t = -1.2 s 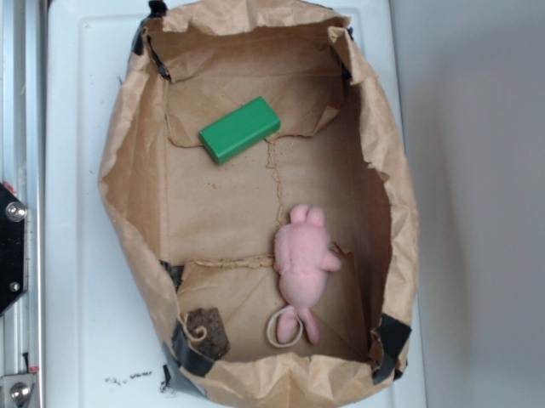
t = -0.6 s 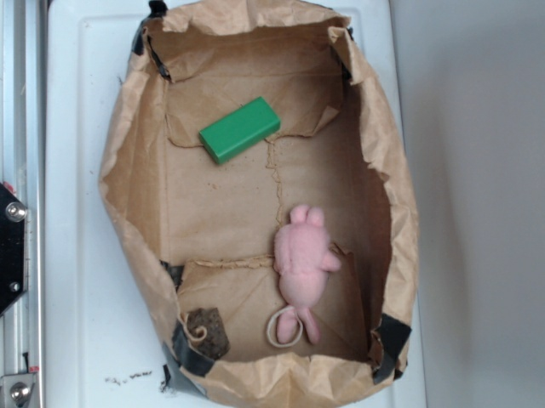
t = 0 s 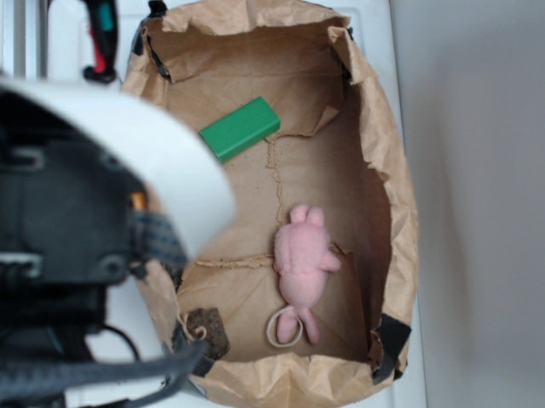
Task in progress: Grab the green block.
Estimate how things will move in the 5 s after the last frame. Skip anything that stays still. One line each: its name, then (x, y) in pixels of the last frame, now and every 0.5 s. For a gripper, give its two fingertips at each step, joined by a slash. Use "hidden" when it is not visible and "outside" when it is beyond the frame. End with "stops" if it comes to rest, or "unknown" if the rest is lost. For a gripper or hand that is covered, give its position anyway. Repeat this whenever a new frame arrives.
robot's right gripper: (71, 196)/(90, 330) (127, 190)/(157, 331) (291, 157)/(335, 277) (336, 127)/(384, 219) (316, 77)/(370, 157) (290, 57)/(345, 130) (264, 60)/(314, 129) (240, 77)/(293, 137) (237, 80)/(287, 140) (247, 74)/(291, 131) (249, 79)/(292, 132)

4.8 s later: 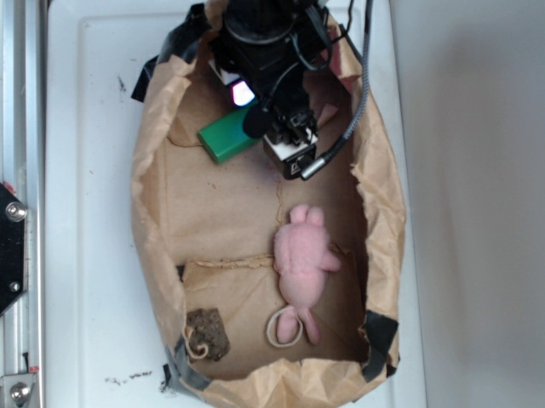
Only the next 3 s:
green block: (239, 130) (239, 130) (239, 130) (232, 126) (192, 141) (188, 139) (211, 148)
robot's right gripper: (250, 73)/(294, 126) (246, 70)/(287, 123) (236, 63)/(276, 116) (222, 87)/(254, 131) (214, 94)/(240, 139) (219, 99)/(245, 151) (264, 117)/(288, 182)

